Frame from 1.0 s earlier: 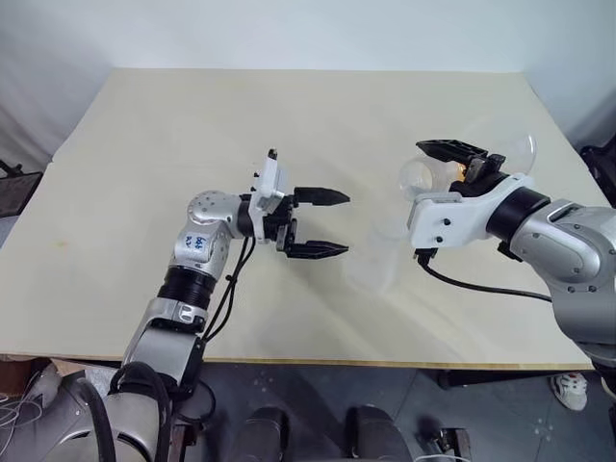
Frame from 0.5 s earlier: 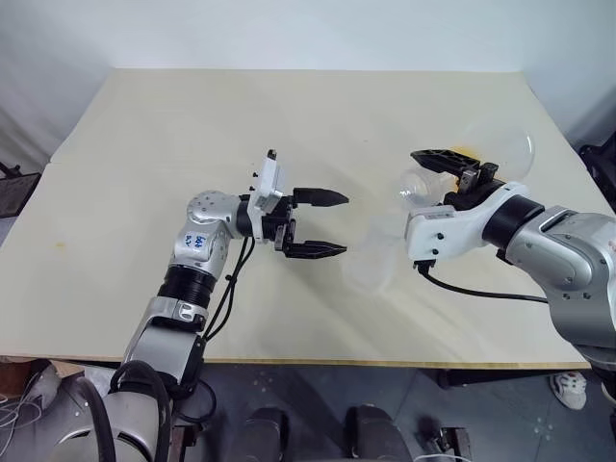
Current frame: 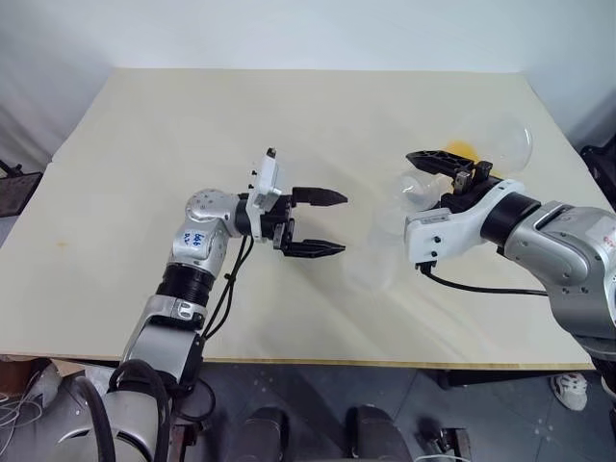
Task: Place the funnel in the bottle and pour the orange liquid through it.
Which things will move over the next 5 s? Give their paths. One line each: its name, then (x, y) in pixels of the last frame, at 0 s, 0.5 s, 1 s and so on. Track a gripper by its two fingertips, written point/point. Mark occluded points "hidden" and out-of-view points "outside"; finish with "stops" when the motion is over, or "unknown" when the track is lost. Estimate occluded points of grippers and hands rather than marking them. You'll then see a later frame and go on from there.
clear plastic carafe: (470, 161) (470, 156) (471, 153) (473, 149) (475, 145) (475, 142) (477, 139) (478, 134) (477, 132) stops

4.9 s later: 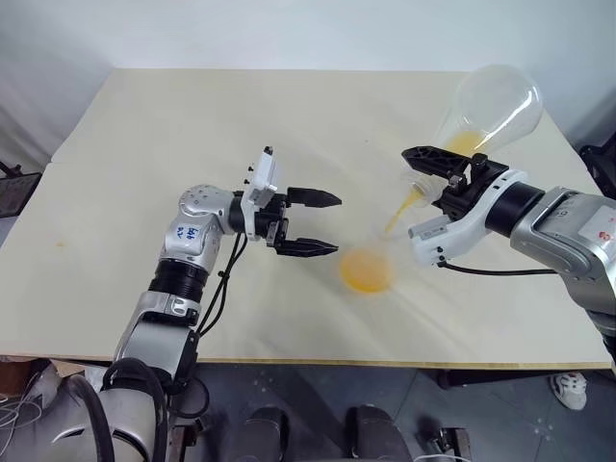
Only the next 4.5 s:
clear plastic carafe: (476, 129) (481, 123) (483, 117) (480, 117) (477, 117) (482, 137) (493, 169) (496, 202) (494, 214) (493, 221)
left gripper: (343, 202)/(339, 248) (342, 202)/(338, 248) (342, 202)/(338, 248) (343, 199)/(339, 246) (344, 196)/(340, 244) (340, 196)/(337, 244) (333, 197)/(332, 244) (327, 196)/(328, 243) (318, 193)/(321, 239) (300, 195)/(305, 240)
right gripper: (400, 153)/(416, 204) (404, 152)/(420, 202) (403, 145)/(421, 197) (400, 147)/(418, 199) (397, 148)/(415, 200) (431, 148)/(432, 189) (488, 147)/(462, 169) (531, 160)/(484, 170) (539, 187)/(490, 204) (552, 218)/(502, 240)

